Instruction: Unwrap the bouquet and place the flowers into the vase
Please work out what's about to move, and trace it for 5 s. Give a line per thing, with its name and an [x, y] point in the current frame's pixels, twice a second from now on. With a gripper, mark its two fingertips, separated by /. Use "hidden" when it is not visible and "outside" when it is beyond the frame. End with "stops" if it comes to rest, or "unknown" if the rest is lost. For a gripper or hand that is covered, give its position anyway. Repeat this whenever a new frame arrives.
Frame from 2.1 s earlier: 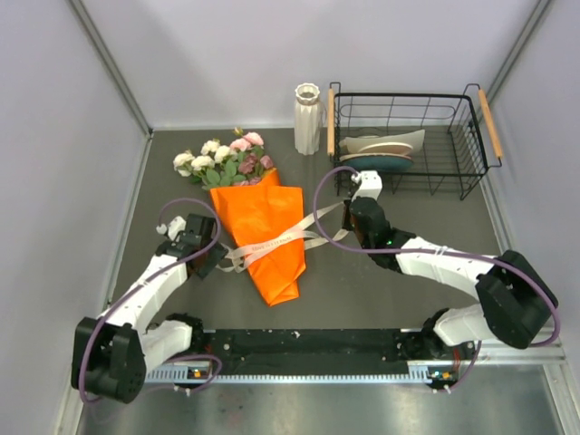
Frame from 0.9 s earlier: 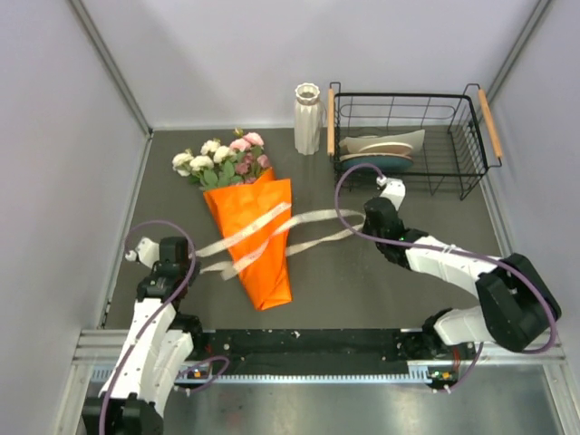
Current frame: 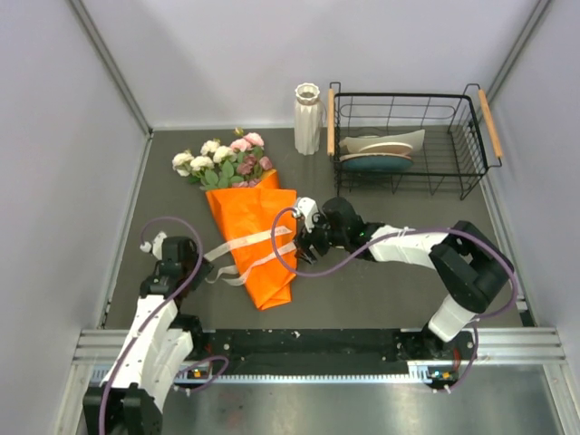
cream ribbon: [258, 252] [256, 253] [265, 249] [270, 247] [265, 248] [259, 249] [254, 250] [245, 253] [267, 250] [290, 247] [293, 246]
robot's left gripper: [201, 274]/[211, 264] [210, 248]/[226, 237] [226, 245]/[240, 233] [215, 260]/[224, 233] [223, 258]/[219, 237] [217, 244]/[217, 244] [181, 223]/[181, 223] [154, 249]/[154, 249] [166, 275]/[169, 248] [191, 243]/[211, 221] [220, 237]/[240, 226]
robot's right gripper: [295, 255]/[305, 236] [296, 250]/[306, 234] [297, 232]/[297, 232] [344, 201]/[355, 198] [303, 237]/[318, 220] [297, 245]/[308, 225] [291, 238]/[303, 221] [287, 218]/[289, 216] [372, 197]/[372, 197] [382, 218]/[411, 227] [291, 242]/[310, 231]

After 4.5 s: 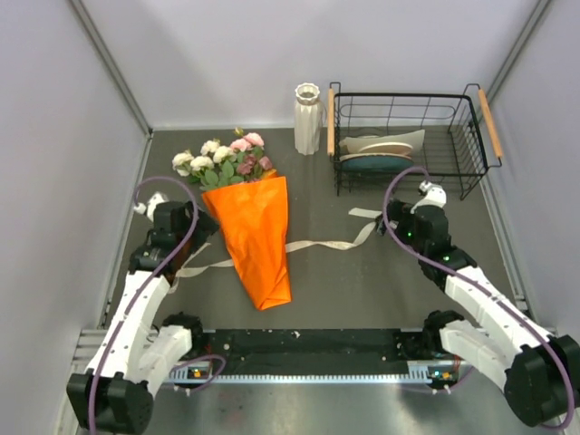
cream ribbon: [290, 247] [293, 246] [295, 245] [300, 244] [312, 243] [328, 241] [335, 240] [340, 239] [349, 236] stops
orange wrapping paper: [253, 233] [252, 234] [249, 237] [241, 244] [234, 250] [228, 255] [229, 255] [239, 252] [259, 247] stops
robot's left gripper: [195, 243]/[215, 222] [220, 234]/[240, 224] [211, 222]/[227, 222] [189, 230]/[210, 225] [159, 236]/[183, 225] [147, 245]/[168, 230] [147, 248]/[167, 232] [184, 239]/[202, 229] [218, 245]/[237, 234] [224, 248]/[239, 235] [246, 266]/[258, 254]
robot's right gripper: [377, 219]/[406, 225] [285, 242]/[302, 232] [229, 254]/[233, 250] [193, 276]/[206, 259] [219, 283]/[233, 263] [214, 270]/[231, 252] [223, 262]/[228, 257] [273, 224]/[273, 224] [331, 234]/[337, 233] [346, 247]/[372, 242] [320, 225]/[346, 216]

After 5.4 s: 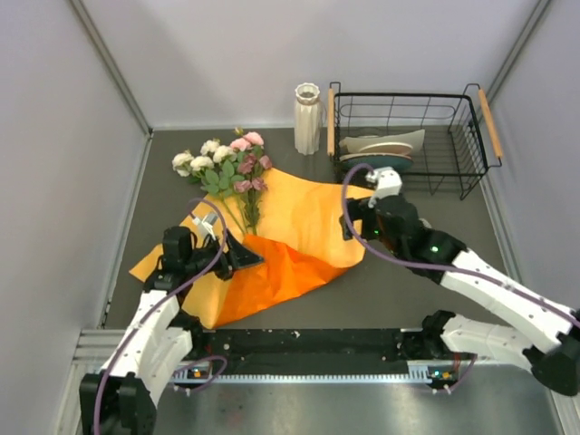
orange wrapping paper: [256, 247] [260, 247] [265, 247] [274, 265] stops
robot's left gripper: [254, 268]/[264, 259] [263, 287]/[272, 281] [256, 263]/[267, 262] [243, 239]/[262, 230] [253, 243]/[259, 240] [248, 230]/[259, 228] [253, 226]/[257, 225] [251, 238]/[256, 237] stops
robot's right gripper: [342, 217]/[372, 211] [300, 222]/[326, 213] [281, 271]/[299, 264] [303, 306]/[322, 296] [282, 254]/[300, 248] [289, 249]/[306, 244] [300, 248]/[317, 243] stops

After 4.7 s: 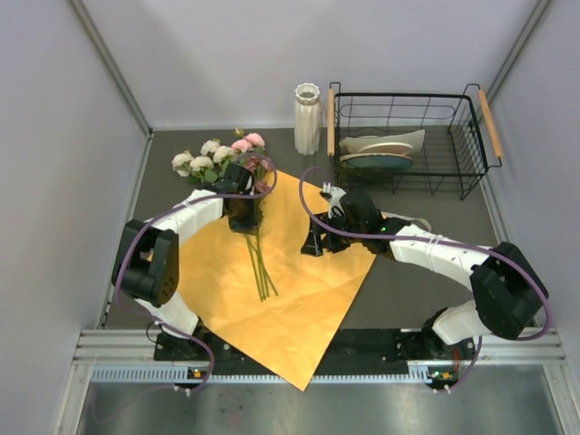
mauve rose stem: [257, 204] [259, 205] [260, 207] [275, 186] [286, 170] [288, 168] [288, 169] [288, 169] [300, 132] [339, 35] [343, 11]
robot's left gripper: [255, 233]/[255, 233] [259, 236]/[260, 236] [262, 239]/[262, 239] [274, 216]/[274, 216] [288, 220]/[288, 220] [289, 223]/[289, 223] [289, 223]/[289, 223] [290, 227]/[290, 227] [271, 215]/[281, 218] [250, 217]/[262, 221] [250, 224]/[264, 225]
robot's right gripper: [302, 250]/[319, 245] [302, 250]/[319, 245] [302, 250]/[319, 245] [301, 226]/[320, 222] [291, 202]/[297, 193] [284, 210]/[290, 203] [278, 219]/[282, 214] [277, 211]/[280, 208] [287, 175]/[287, 175] [328, 59]/[328, 59] [335, 11]/[335, 11]

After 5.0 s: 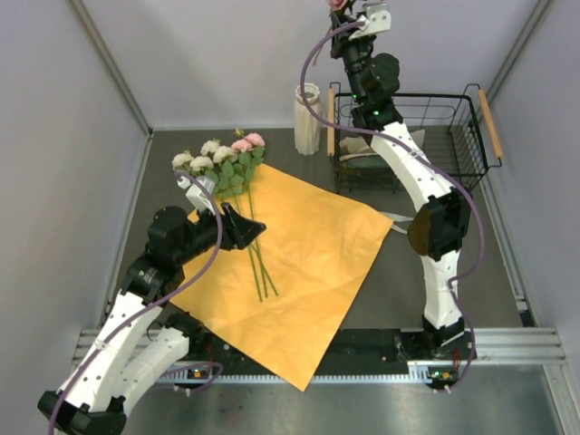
mauve rose stem: [343, 9] [336, 24] [324, 55] [319, 69] [317, 73] [314, 77] [312, 80] stops
light pink flower stem: [251, 191] [251, 191] [251, 191] [251, 191] [251, 191] [251, 191] [251, 191] [253, 189] [255, 187] [258, 185] [260, 152]
robot's left gripper: [250, 223]/[264, 225] [250, 218]/[265, 219] [249, 217]/[264, 218] [249, 223]/[265, 222] [246, 232]/[261, 228] [239, 230]/[250, 225] [249, 219]/[255, 218] [248, 214]/[258, 212] [251, 215]/[255, 214] [255, 214]/[255, 214] [262, 187]/[262, 187]
robot's right gripper: [333, 12]/[333, 12] [322, 46]/[322, 46] [309, 73]/[311, 73] [295, 98]/[318, 90] [312, 94]/[343, 87] [331, 165]/[358, 161] [326, 213]/[344, 206] [327, 213]/[345, 206] [327, 215]/[345, 207] [327, 215]/[345, 208] [318, 215]/[341, 207]

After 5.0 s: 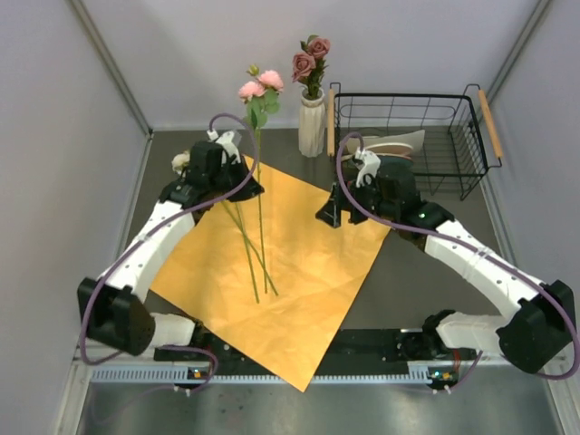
light pink flower stem: [260, 148] [265, 156] [270, 159] [271, 159] [316, 123] [388, 62] [415, 7] [404, 3] [392, 12] [352, 48] [329, 65]
robot's left gripper: [262, 189]/[262, 189] [266, 220]/[266, 220] [268, 227]/[268, 227] [270, 228]/[270, 228] [262, 222]/[271, 227] [240, 216]/[261, 219] [236, 221]/[259, 221] [236, 220]/[259, 219] [236, 220]/[258, 220] [234, 221]/[257, 220] [226, 223]/[251, 220]
robot's right gripper: [317, 214]/[340, 206] [281, 189]/[289, 182] [265, 193]/[266, 189] [262, 195]/[262, 194] [274, 178]/[274, 178] [362, 87]/[362, 87] [395, 15]/[395, 15] [391, 0]/[391, 0] [376, 15]/[376, 15] [334, 59]/[334, 59] [312, 83]/[313, 82]

